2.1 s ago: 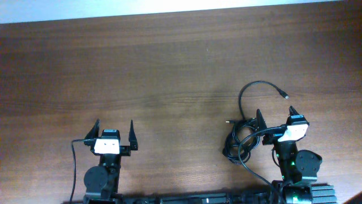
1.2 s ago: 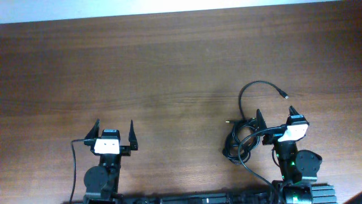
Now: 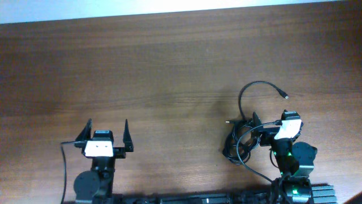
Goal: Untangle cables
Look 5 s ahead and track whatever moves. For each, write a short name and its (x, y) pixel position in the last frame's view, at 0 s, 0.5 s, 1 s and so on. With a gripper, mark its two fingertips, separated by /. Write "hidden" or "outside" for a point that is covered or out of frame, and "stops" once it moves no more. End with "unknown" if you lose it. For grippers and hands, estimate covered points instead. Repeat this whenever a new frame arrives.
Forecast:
black cable: (248, 126) (248, 126) (248, 126) (246, 125) (240, 121) (202, 90) (173, 76) (173, 80) (188, 92) (183, 88) (168, 74)
black cable: (241, 141) (241, 141) (241, 141) (239, 139) (234, 132) (202, 99) (174, 86) (173, 88) (186, 94) (181, 92) (165, 84)
short black cable: (241, 142) (241, 142) (241, 142) (239, 141) (233, 134) (201, 101) (174, 89) (172, 90) (186, 95) (180, 93) (164, 87)
robot's left gripper: (93, 119)/(126, 120) (97, 87)/(132, 93) (104, 84)/(137, 92) (107, 79)/(139, 86) (109, 77)/(141, 85) (136, 81)/(162, 94) (161, 81)/(169, 85) (166, 88)/(166, 88) (180, 93)/(180, 93) (184, 80)/(184, 80) (164, 59)/(165, 59)
robot's right gripper: (255, 114)/(283, 111) (257, 114)/(285, 112) (246, 103)/(270, 106) (224, 127)/(248, 132) (226, 127)/(229, 128) (199, 73)/(199, 73) (167, 75)/(167, 75) (195, 67)/(205, 69) (201, 98)/(203, 81) (208, 97)/(208, 96) (207, 124)/(216, 92)

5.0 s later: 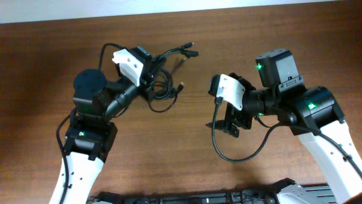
black cable: (167, 74) (178, 86) (189, 78) (197, 72) (181, 66) (165, 55) (176, 60) (183, 66) (186, 65) (188, 72) (189, 82)
black cable: (164, 83) (176, 95) (186, 85) (193, 79) (179, 75) (164, 65) (174, 70) (185, 75) (195, 76) (193, 82) (188, 90)
short black cable: (163, 86) (174, 98) (185, 88) (191, 80) (176, 75) (161, 64) (172, 71) (183, 78) (195, 79) (193, 86) (188, 94)
robot's left gripper: (164, 58)/(164, 58) (181, 74)/(181, 74) (180, 72)/(184, 83) (160, 62)/(175, 85) (174, 69)/(174, 69) (145, 48)/(145, 48) (163, 52)/(163, 52) (173, 57)/(173, 57) (159, 53)/(159, 53) (161, 56)/(161, 56) (142, 43)/(160, 51)
robot's right gripper: (208, 124)/(215, 91) (183, 98)/(192, 76) (169, 95)/(169, 95) (190, 76)/(190, 76) (183, 86)/(187, 75) (217, 88)/(246, 82) (174, 68)/(196, 63) (201, 74)/(231, 75) (222, 67)/(255, 69) (237, 47)/(237, 47) (219, 49)/(220, 49)

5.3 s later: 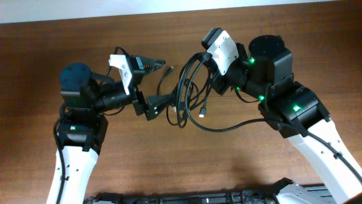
black cable: (189, 88) (186, 88) (182, 85) (166, 67) (162, 66) (174, 80) (179, 76) (188, 64) (197, 53) (190, 54) (181, 67)
black cable: (186, 95) (181, 95) (182, 92) (168, 74) (167, 73) (179, 86) (184, 83) (192, 74) (200, 66) (196, 70) (186, 82)
short black cable: (184, 99) (181, 99) (181, 95) (169, 77) (169, 75) (180, 87) (184, 86) (193, 82) (201, 78) (197, 84) (188, 95)
robot's left gripper: (166, 64)/(179, 95) (173, 73)/(178, 110) (182, 82)/(182, 82) (151, 53)/(151, 53) (159, 68)/(159, 68) (179, 84)/(179, 84) (183, 73)/(183, 73) (189, 72)/(185, 118) (200, 54)/(210, 85) (169, 37)/(180, 50) (171, 47)/(171, 47)
robot's right gripper: (198, 55)/(198, 55) (192, 55)/(192, 55) (185, 64)/(185, 63) (223, 62)/(257, 51) (203, 52)/(219, 60) (188, 66)/(194, 76) (192, 79)/(200, 91) (236, 48)/(236, 48) (217, 20)/(217, 20) (200, 33)/(200, 33) (183, 49)/(191, 47)

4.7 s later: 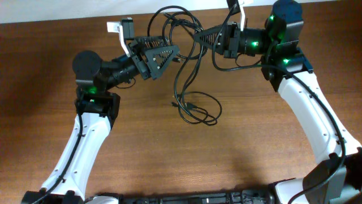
black cable: (184, 57) (180, 72) (177, 85) (180, 88) (171, 90) (180, 87) (189, 91) (169, 94) (169, 111) stops
black cable: (191, 75) (184, 86) (179, 96) (183, 98) (174, 100) (186, 97) (194, 99) (172, 101) (161, 113) stops
short black cable: (193, 88) (186, 99) (180, 109) (185, 108) (175, 108) (184, 107) (192, 108) (179, 109) (182, 113) stops
robot's left gripper: (169, 39)/(179, 48) (163, 45)/(163, 45) (170, 66)/(170, 66) (166, 56)/(166, 56) (155, 58)/(155, 58) (180, 62)/(180, 62) (182, 68)/(182, 68) (154, 55)/(155, 56) (106, 71)/(135, 71) (97, 75)/(129, 78) (97, 74)/(129, 78)
robot's right gripper: (195, 36)/(195, 36) (187, 47)/(204, 40) (188, 67)/(199, 47) (191, 68)/(191, 68) (202, 50)/(202, 50) (202, 62)/(225, 43) (234, 36)/(271, 32) (246, 39)/(277, 45) (224, 78)/(251, 77) (178, 107)/(198, 93) (151, 120)/(160, 108)

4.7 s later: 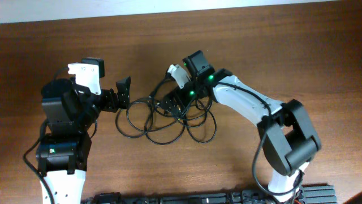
black cable: (169, 111) (168, 110) (187, 37) hidden hidden hidden (338, 134) stops
black cable: (161, 113) (161, 112) (173, 95) (173, 95) (173, 95) (173, 95) (173, 95) (173, 95) (173, 95) (175, 95) (200, 45)
short black cable: (182, 113) (182, 113) (189, 105) (189, 105) (189, 105) (189, 105) (189, 105) (189, 105) (189, 105) (188, 106) (190, 100)
robot's right gripper: (161, 107)/(176, 94) (157, 115)/(157, 115) outside outside outside outside (301, 46)/(322, 63) (196, 72)/(219, 68) (168, 99)/(183, 84) (176, 97)/(176, 97) outside

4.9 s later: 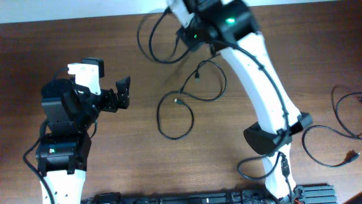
black cable: (175, 42) (266, 51) (343, 60) (332, 73) (325, 90) (321, 101) stops
short black cable: (191, 100) (190, 102) (189, 104) (189, 104) (189, 104) (189, 104) (189, 104) (188, 105) (191, 104) (258, 24) (310, 40)
robot's right gripper: (191, 25)/(191, 25) outside outside (344, 69)/(344, 69) (333, 58)/(360, 74) (243, 46)/(269, 33) (191, 107)/(202, 88) (189, 110)/(197, 91) (196, 100)/(196, 100) (283, 8)/(283, 8) (358, 25)/outside

